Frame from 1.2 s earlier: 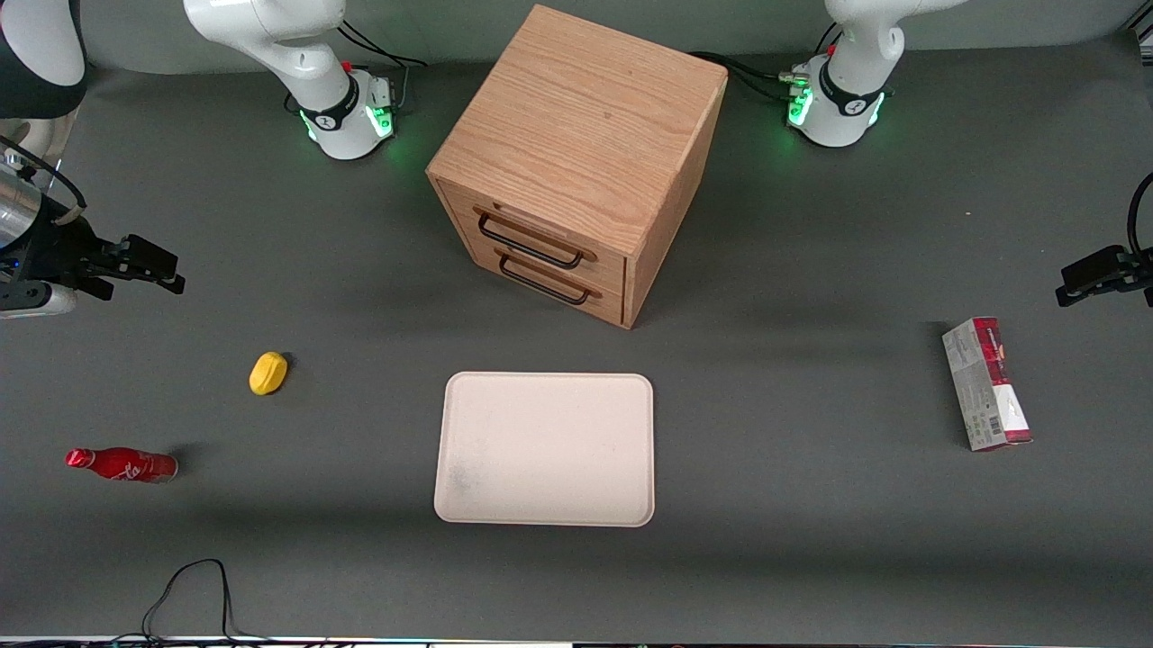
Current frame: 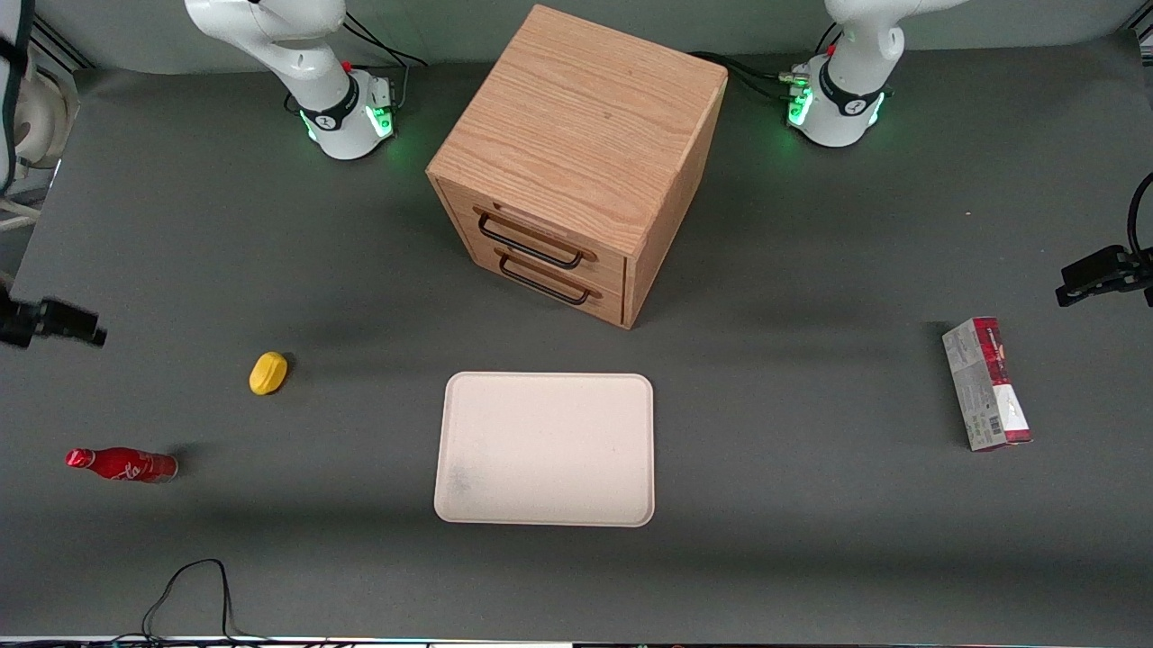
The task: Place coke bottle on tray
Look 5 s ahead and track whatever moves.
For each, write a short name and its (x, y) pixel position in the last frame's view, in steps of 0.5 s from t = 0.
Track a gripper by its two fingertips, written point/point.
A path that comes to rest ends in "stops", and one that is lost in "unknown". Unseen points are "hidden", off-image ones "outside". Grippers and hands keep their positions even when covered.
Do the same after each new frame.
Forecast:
red coke bottle: (126, 464) (126, 464) (126, 464) (126, 464) (126, 464) (127, 464) (131, 455) (180, 429) (297, 421) (406, 448) (455, 477)
gripper: (35, 342)/(104, 340) (42, 435)/(107, 431) (48, 454)/(108, 450) (63, 462)/(120, 459) (71, 465)/(121, 462) (93, 467)/(113, 466) (88, 463)/(109, 463) (102, 422)/(125, 426) (258, 409)/(281, 416) (396, 445)/(418, 451) (432, 472)/(453, 476)

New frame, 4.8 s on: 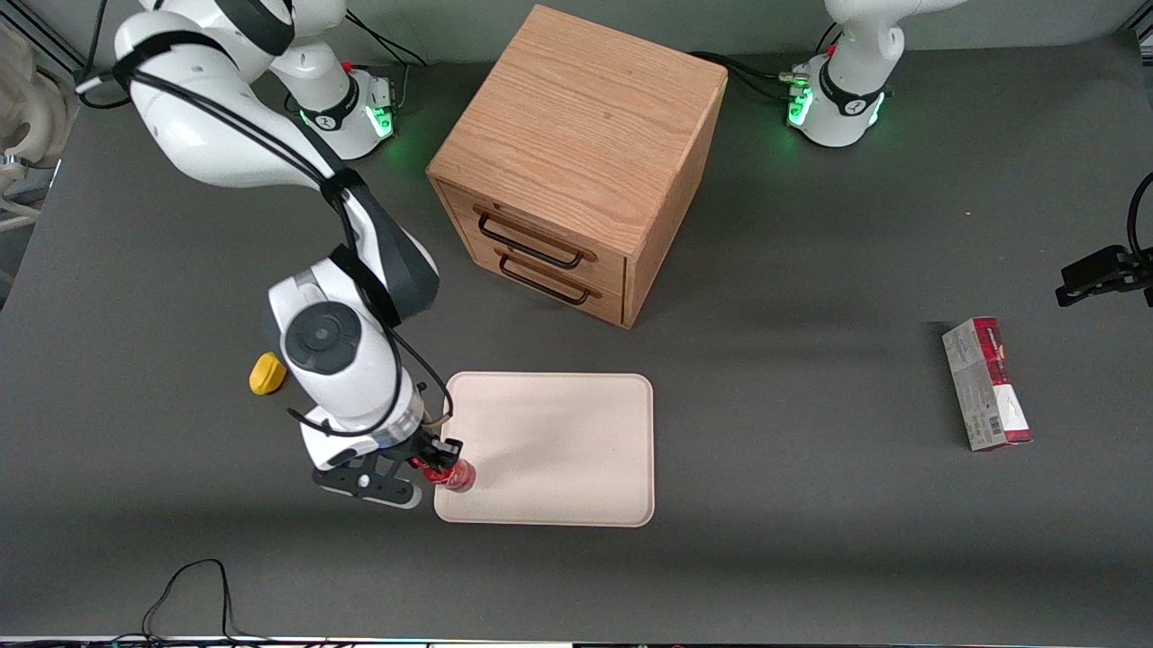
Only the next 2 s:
gripper: (420, 463)/(441, 468) (436, 474)/(459, 478) (416, 473)/(471, 482) (363, 459)/(423, 467) (209, 377)/(277, 377)

